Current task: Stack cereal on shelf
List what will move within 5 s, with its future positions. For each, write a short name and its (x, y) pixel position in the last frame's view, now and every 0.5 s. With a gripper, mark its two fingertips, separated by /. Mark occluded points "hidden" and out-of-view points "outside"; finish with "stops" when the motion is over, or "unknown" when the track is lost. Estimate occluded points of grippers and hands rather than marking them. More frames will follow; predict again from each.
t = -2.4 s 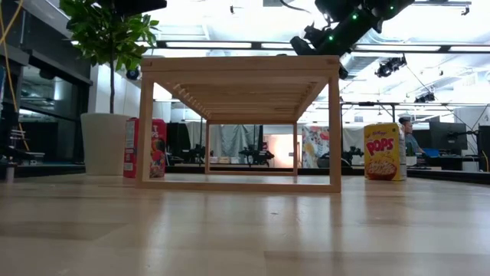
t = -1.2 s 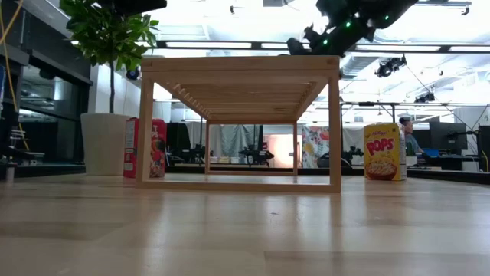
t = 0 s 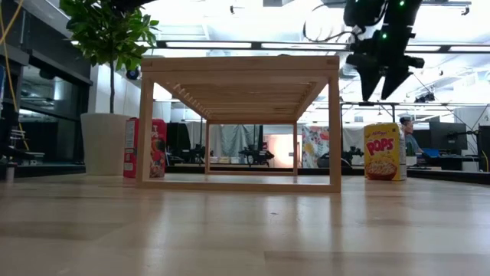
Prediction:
yellow Pops cereal box: (384, 152) (384, 152) (384, 152) (388, 151) (399, 125) (339, 51) (302, 48) (298, 59) (295, 63) stops
robot's right gripper: (365, 102)/(382, 100) (369, 127)/(384, 121) (372, 141)/(385, 135) (386, 137)/(392, 133) (401, 116)/(405, 115) (343, 24)/(348, 29) (297, 40)/(302, 42) (298, 52)/(304, 53) (290, 51)/(301, 53) (285, 50)/(298, 52) (277, 46)/(290, 50)

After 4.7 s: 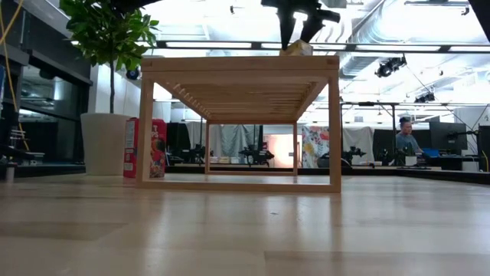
robot's left gripper: outside outside outside outside outside outside outside outside outside (127, 17)/outside (0, 48)/outside
robot's right gripper: (285, 50)/(298, 52) (277, 43)/(290, 45) (309, 23)/(311, 23) (326, 77)/(326, 77) (308, 86)/(308, 86) (305, 87)/(305, 87) (308, 86)/(308, 86) (359, 90)/(360, 90) (335, 91)/(345, 99) (326, 60)/(338, 70) (325, 63)/(337, 73)

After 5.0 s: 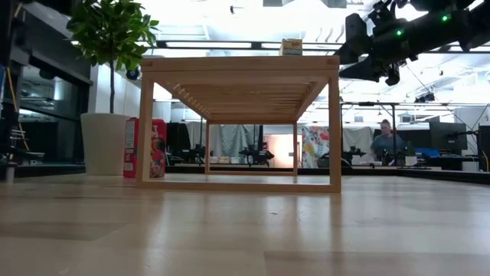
robot's left gripper: (0, 48)/outside outside outside outside outside outside outside outside outside outside outside
robot's right gripper: (325, 63)/(337, 73) (328, 77)/(341, 86) (328, 79)/(341, 89) (328, 79)/(340, 89) (328, 80)/(340, 89) (328, 81)/(341, 91) stops

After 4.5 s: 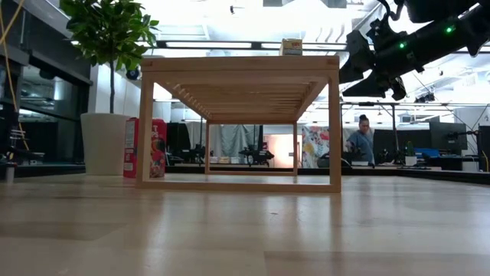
robot's left gripper: outside outside outside outside outside outside outside outside outside outside (229, 7)/(232, 6)

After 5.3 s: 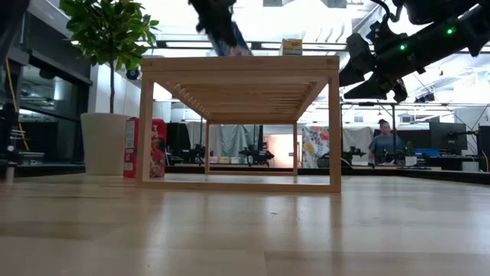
blue cereal box: (233, 47) (245, 59) hidden hidden hidden hidden hidden hidden hidden hidden hidden
robot's left gripper: (230, 44)/(234, 42) (235, 61)/(241, 57) (238, 73)/(244, 69) (243, 79)/(249, 75) (243, 78)/(253, 72) (251, 56)/(260, 48) (232, 36)/(235, 35) (212, 65)/(212, 65) (228, 88)/(228, 88) (236, 88)/(236, 88) (243, 85)/(243, 85)

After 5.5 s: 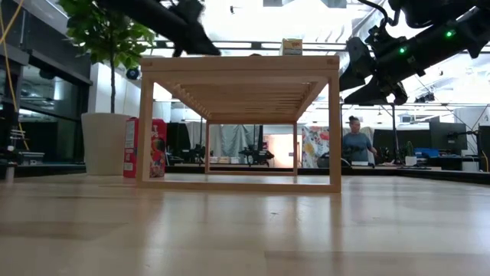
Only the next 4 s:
robot's left gripper: (220, 49)/(220, 49) outside outside outside outside stops
robot's right gripper: (330, 91)/(343, 100) (324, 75)/(335, 86) (335, 5)/(334, 34) outside outside outside outside outside outside

